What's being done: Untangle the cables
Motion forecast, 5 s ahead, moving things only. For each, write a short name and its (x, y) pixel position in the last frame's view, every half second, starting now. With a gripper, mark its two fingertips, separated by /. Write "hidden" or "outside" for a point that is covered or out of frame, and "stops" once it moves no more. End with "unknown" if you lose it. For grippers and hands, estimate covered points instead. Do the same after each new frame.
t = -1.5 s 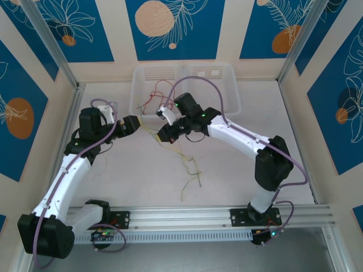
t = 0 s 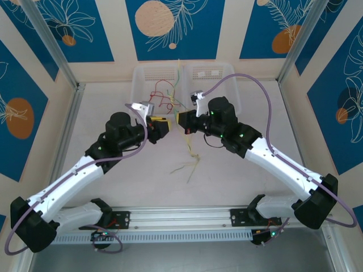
long yellow-green cable: (181, 130) (180, 132) (179, 133) (171, 133) (199, 136) (182, 138) (178, 139) (177, 143) (178, 147) (180, 146) (178, 144)
short yellow-green cable: (183, 120) (182, 119) (182, 118) (177, 120) (200, 121) (185, 123) (180, 124) (176, 124) (173, 126) (172, 126) (171, 124)
robot's left gripper: (166, 120)/(171, 122) (174, 121)/(179, 124) (177, 122)/(177, 122) (169, 123)/(169, 123) (159, 121)/(159, 121) (170, 121)/(181, 130) (178, 124)/(178, 124) (172, 125)/(172, 125) (169, 127)/(169, 127) (169, 127)/(169, 127) (166, 123)/(166, 123)
robot's right gripper: (177, 115)/(177, 115) (177, 116)/(177, 116) (177, 116)/(177, 116) (183, 118)/(183, 118) (200, 118)/(200, 118) (187, 122)/(187, 122) (182, 124)/(182, 124) (187, 124)/(187, 124) (190, 125)/(190, 125) (191, 126)/(191, 126) (184, 125)/(190, 125)

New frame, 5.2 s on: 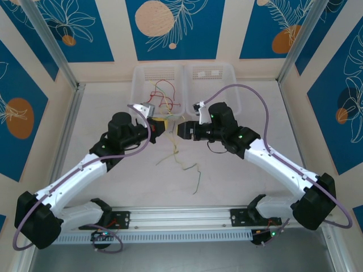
long yellow-green cable: (177, 143) (168, 135) (172, 137) (181, 140) (185, 143) (181, 145) (182, 147) (183, 150) (184, 152) (185, 152) (186, 149)
short yellow-green cable: (170, 124) (163, 119) (164, 119) (168, 122) (169, 126) (166, 131) (166, 134) (166, 136) (165, 134) (166, 132) (168, 130)
robot's left gripper: (166, 121)/(166, 121) (163, 118)/(163, 118) (161, 123)/(161, 123) (161, 127)/(161, 127) (154, 120)/(161, 122) (145, 120)/(151, 122) (148, 121)/(154, 126) (150, 117)/(158, 122) (153, 117)/(158, 120) (153, 119)/(153, 119) (147, 120)/(155, 126)
robot's right gripper: (177, 129)/(185, 128) (174, 132)/(176, 132) (182, 127)/(182, 127) (195, 125)/(195, 125) (191, 129)/(191, 129) (193, 129)/(193, 129) (194, 131)/(194, 131) (192, 136)/(192, 136) (191, 135)/(191, 135) (191, 134)/(191, 134) (194, 134)/(194, 134)

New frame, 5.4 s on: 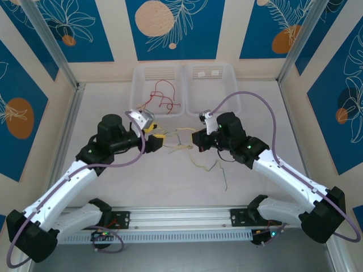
long yellow-green cable: (185, 147) (175, 139) (170, 139) (173, 150) (192, 152) (174, 150) (159, 148) (156, 146) stops
short yellow-green cable: (164, 133) (163, 131) (161, 129) (168, 134) (193, 128) (179, 129) (175, 129) (179, 127) (176, 121) stops
robot's left gripper: (157, 126)/(165, 136) (158, 130)/(158, 130) (156, 125)/(156, 125) (150, 125)/(150, 125) (140, 118)/(143, 119) (161, 123)/(170, 132) (159, 126)/(160, 126) (155, 120)/(155, 120) (154, 119)/(154, 119) (155, 120)/(155, 120) (155, 122)/(156, 122)
robot's right gripper: (192, 135)/(192, 135) (190, 136)/(190, 136) (183, 142)/(183, 142) (190, 135)/(190, 135) (217, 135)/(217, 135) (196, 141)/(196, 141) (205, 133)/(205, 133) (206, 132)/(211, 131) (197, 147)/(206, 138) (176, 148)/(184, 136) (174, 140)/(181, 127)

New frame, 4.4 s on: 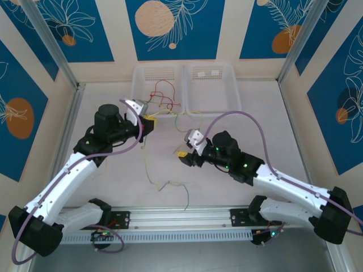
long yellow-green cable: (159, 144) (158, 145) (158, 145) (156, 147) (155, 148) (151, 144) (149, 143) (145, 137) (141, 134) (137, 132) (117, 129)
short yellow-green cable: (177, 122) (176, 121) (175, 121) (178, 119) (191, 119) (210, 121) (226, 113) (234, 105) (243, 113) (244, 112) (259, 117)
robot's left gripper: (155, 120)/(155, 120) (155, 121)/(155, 121) (156, 122)/(156, 122) (152, 120)/(152, 120) (150, 123)/(150, 123) (139, 120)/(140, 120) (134, 116)/(135, 116) (121, 115)/(122, 115) (112, 118)/(113, 118) (102, 117)/(102, 117) (86, 119)/(87, 119)
robot's right gripper: (179, 152)/(186, 140) (173, 140)/(181, 128) (176, 136)/(183, 125) (187, 125)/(187, 125) (204, 123)/(204, 123) (221, 122)/(221, 122) (230, 125)/(230, 125) (237, 120)/(237, 120) (235, 125)/(235, 125) (254, 123)/(254, 123) (258, 126)/(258, 126)

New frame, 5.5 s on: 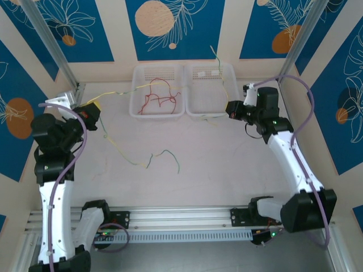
long yellow-green cable: (127, 124) (129, 112) (145, 142) (152, 151) (158, 151) (164, 147) (166, 153) (157, 143) (158, 135) (181, 124) (212, 81)
short yellow-green cable: (221, 93) (219, 77) (212, 82) (210, 87) (210, 92) stops
robot's left gripper: (97, 102)/(97, 102) (99, 98)/(99, 98) (110, 124)/(110, 125) (116, 124)/(116, 124) (130, 125)/(130, 125) (146, 119)/(146, 119) (146, 110)/(146, 111) (139, 108)/(139, 108) (127, 108)/(141, 111) (121, 109)/(138, 113) (122, 119)/(137, 122)
robot's right gripper: (227, 106)/(227, 106) (226, 90)/(226, 90) (218, 83)/(218, 83) (214, 93)/(221, 94) (214, 81)/(229, 81) (172, 124)/(184, 109) (137, 154)/(146, 135) (132, 133)/(133, 133) (140, 129)/(140, 129) (167, 120)/(168, 119) (208, 54)/(209, 54)

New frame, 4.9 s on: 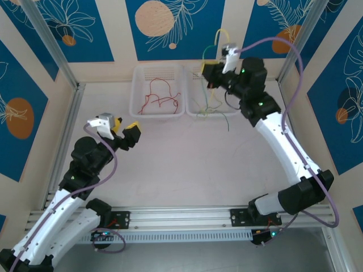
long yellow-green cable: (212, 83) (213, 76) (212, 78) (211, 84) (209, 88) (206, 91) (203, 92) stops
robot's left gripper: (122, 119)/(138, 122) (120, 121)/(135, 124) (120, 124)/(135, 127) (120, 125)/(135, 128) (121, 125)/(137, 128) (122, 126)/(137, 129) (122, 126)/(138, 129) (107, 126)/(131, 126) (94, 143)/(117, 141) (102, 138)/(122, 138) (107, 129)/(127, 130)
robot's right gripper: (202, 65)/(202, 65) (206, 52)/(207, 52) (204, 57)/(204, 57) (204, 79)/(205, 80) (204, 84)/(213, 85) (210, 73)/(222, 72) (213, 68)/(226, 68) (215, 110)/(234, 106) (237, 137)/(258, 138) (230, 131)/(250, 131) (231, 122)/(249, 122)

